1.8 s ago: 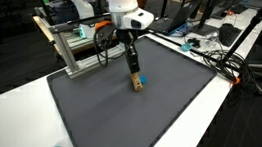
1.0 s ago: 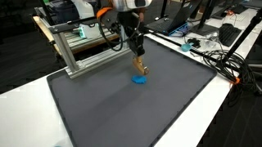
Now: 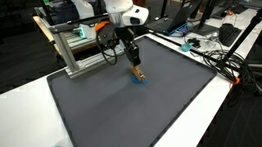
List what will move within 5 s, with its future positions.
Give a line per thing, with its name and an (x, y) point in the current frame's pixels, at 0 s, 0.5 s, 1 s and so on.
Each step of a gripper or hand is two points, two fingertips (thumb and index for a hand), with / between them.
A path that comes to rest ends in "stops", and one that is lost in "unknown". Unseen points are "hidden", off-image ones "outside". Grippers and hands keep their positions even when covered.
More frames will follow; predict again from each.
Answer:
wooden roller: (138, 71) (139, 71) (140, 71) (143, 67) (148, 55) (147, 19) (150, 21) (147, 33) (136, 31) (137, 25) (131, 33)
gripper: (134, 61)/(130, 56) (136, 61)/(132, 56) (138, 61)/(134, 56) (140, 61)/(136, 55) (147, 40)/(142, 36) outside outside (146, 9)/(147, 7) (131, 5)/(135, 6) outside (126, 7)/(134, 6)

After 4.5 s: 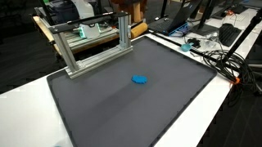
wooden roller: (138, 25) (131, 33) (125, 35) (120, 34) (119, 30) (118, 31) (118, 32) (117, 31) (116, 31) (115, 30) (113, 30)
human hand: (139, 17)/(140, 20) (138, 18)/(139, 21) (137, 18)/(138, 21) (136, 17)/(137, 20) (134, 16)/(135, 19) stops
gripper: outside (126, 7)/(134, 6) (121, 16)/(128, 14) (115, 15)/(122, 14) (113, 9)/(120, 8) (113, 11)/(120, 9) (113, 15)/(119, 13) (112, 14)/(119, 12) (111, 12)/(117, 11) (109, 13)/(116, 12) (108, 14)/(116, 12)

